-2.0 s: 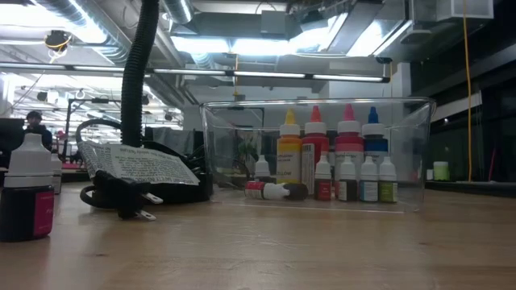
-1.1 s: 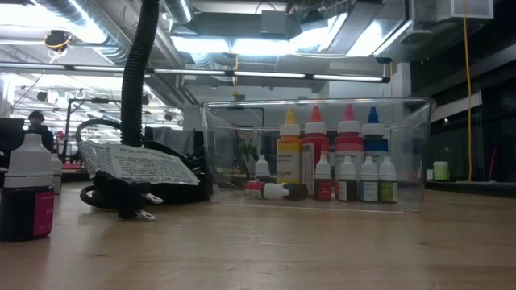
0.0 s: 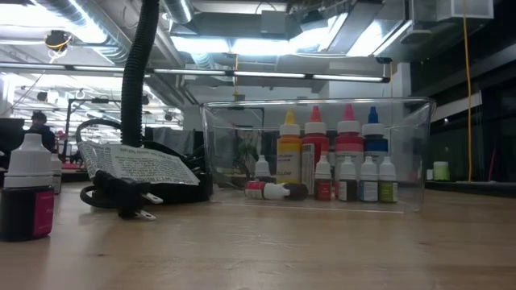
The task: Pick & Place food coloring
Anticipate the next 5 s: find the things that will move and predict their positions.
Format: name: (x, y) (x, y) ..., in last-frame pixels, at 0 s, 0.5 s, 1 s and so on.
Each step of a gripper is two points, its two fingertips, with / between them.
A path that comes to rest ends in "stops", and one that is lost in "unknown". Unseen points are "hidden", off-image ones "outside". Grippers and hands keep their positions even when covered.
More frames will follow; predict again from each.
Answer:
large purple food coloring bottle: hidden hidden hidden hidden hidden hidden hidden (252, 64) (256, 100) (259, 140) (259, 151)
robot's right gripper: outside outside outside outside outside outside outside (256, 11)/(259, 20) (253, 76)/(256, 81) (254, 114)/(257, 117) (256, 127)/(258, 128)

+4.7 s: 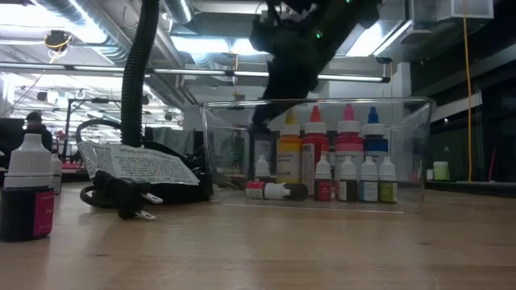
robot's left gripper: outside outside outside outside outside outside outside (120, 38)/(129, 33) (98, 85)/(107, 81) (29, 121)/(40, 115) outside
robot's right gripper: (254, 122)/(257, 124) (256, 128)/(260, 129) (257, 90)/(265, 100) outside/(273, 8) outside outside outside outside outside outside outside

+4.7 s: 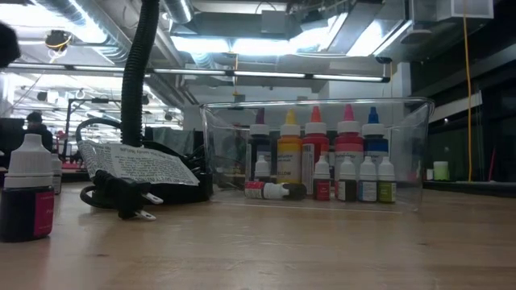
black power cord with tag: (133, 175) (133, 175) (133, 175) (143, 177) stops
robot's left gripper: outside/(1, 149) outside outside/(4, 193) (50, 194)/(68, 195) (56, 193)/(72, 193) (36, 170)/(45, 170) (21, 95)/(26, 93) outside outside outside outside

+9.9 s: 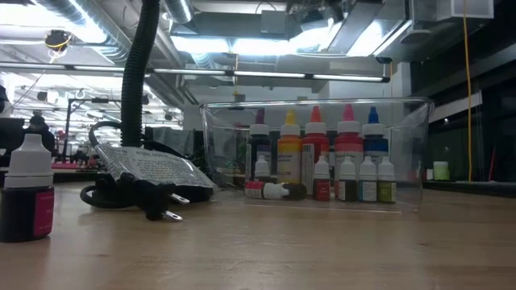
small dark bottle with white cap: hidden hidden (300, 56) (288, 80) (271, 107) (261, 122) (249, 133) (241, 146) (240, 158) (238, 168) (237, 176)
robot's right gripper: (328, 4)/(330, 4) (356, 25)/(359, 26) (308, 31)/(310, 36) (290, 71)/(292, 75) (259, 99)/(262, 103) (256, 112)/(259, 114) (253, 114)/(255, 116) (235, 144)/(237, 145) (232, 154)/(234, 155) (234, 157)/(238, 158) (237, 154)/(241, 155)

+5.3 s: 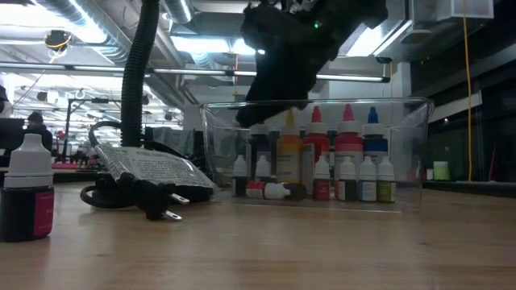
robot's left gripper: outside (176, 20)/(186, 8) (181, 62)/(196, 48) (192, 85)/(214, 73) (198, 104)/(222, 95) (165, 144)/(192, 141) (164, 168)/(193, 165) (158, 183)/(186, 182) (163, 187)/(190, 186) (165, 188)/(181, 188) (184, 180)/(189, 180)
robot's right gripper: (238, 125)/(242, 129) (249, 47)/(253, 58) outside/(279, 16) outside/(284, 17) outside/(286, 8) outside/(286, 9) outside/(286, 11) stops

